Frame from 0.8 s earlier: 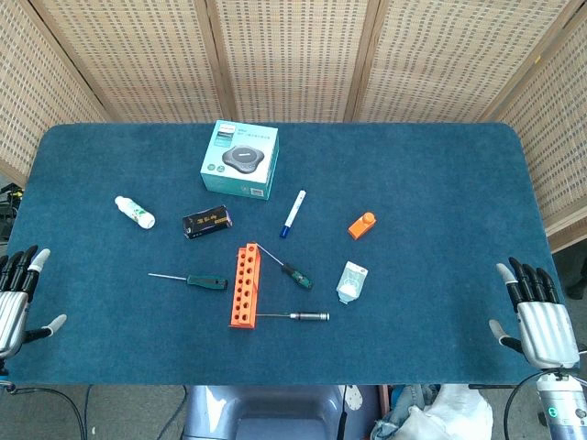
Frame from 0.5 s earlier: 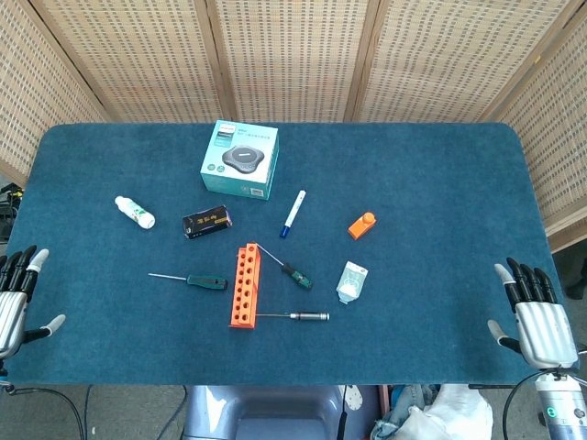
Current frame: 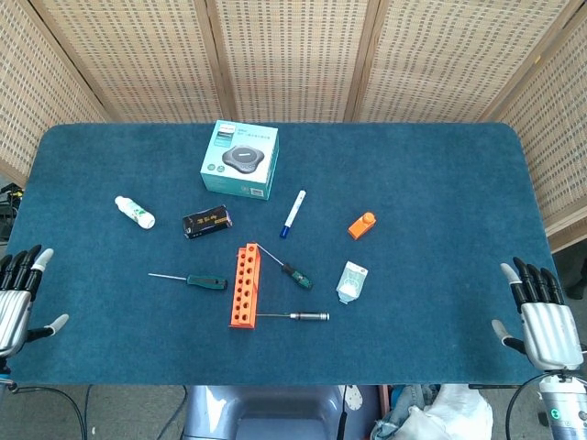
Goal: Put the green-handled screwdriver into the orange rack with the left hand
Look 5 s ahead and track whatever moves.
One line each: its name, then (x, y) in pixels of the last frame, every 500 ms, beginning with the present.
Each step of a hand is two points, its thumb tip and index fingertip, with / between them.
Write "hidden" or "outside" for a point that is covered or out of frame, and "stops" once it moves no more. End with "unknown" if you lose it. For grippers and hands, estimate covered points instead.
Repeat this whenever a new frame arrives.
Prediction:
green-handled screwdriver: (193, 280) (193, 280) (193, 280) (193, 280) (193, 280) (193, 280) (194, 280) (192, 266) (191, 249) (216, 247) (230, 250)
left robot hand: (67, 316)/(51, 250) (91, 307)/(85, 246) (127, 297)/(129, 247) (172, 290)/(178, 254) (199, 292)/(204, 264) (208, 293)/(212, 271) (211, 290)/(213, 272) (207, 275)/(205, 257) (200, 255)/(193, 236) (224, 254)/(216, 236) (238, 257)/(230, 239)

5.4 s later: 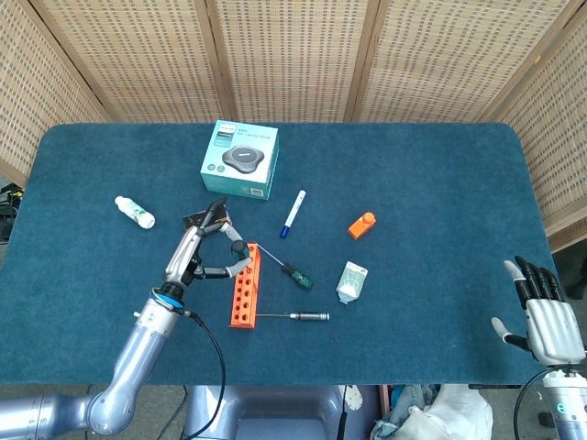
green-handled screwdriver: (241, 252) (242, 256) (242, 265) (243, 271) (242, 270) (241, 269) (241, 269) (241, 269) (242, 269) (245, 269) (250, 269)
left robot hand: (249, 259)/(241, 241) (249, 263)/(241, 245) (249, 270)/(241, 254) (248, 275)/(241, 260) (247, 272)/(243, 252) (240, 264)/(238, 234) (232, 261)/(231, 220) (229, 272)/(232, 231) (236, 281)/(239, 240) (246, 285)/(251, 242) (250, 285)/(254, 241)

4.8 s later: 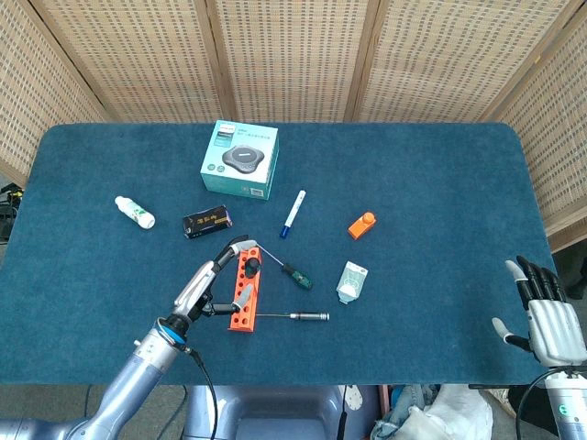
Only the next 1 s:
left robot hand: (251, 286)/(256, 243) (248, 283)/(252, 239) (195, 291)/(189, 230)

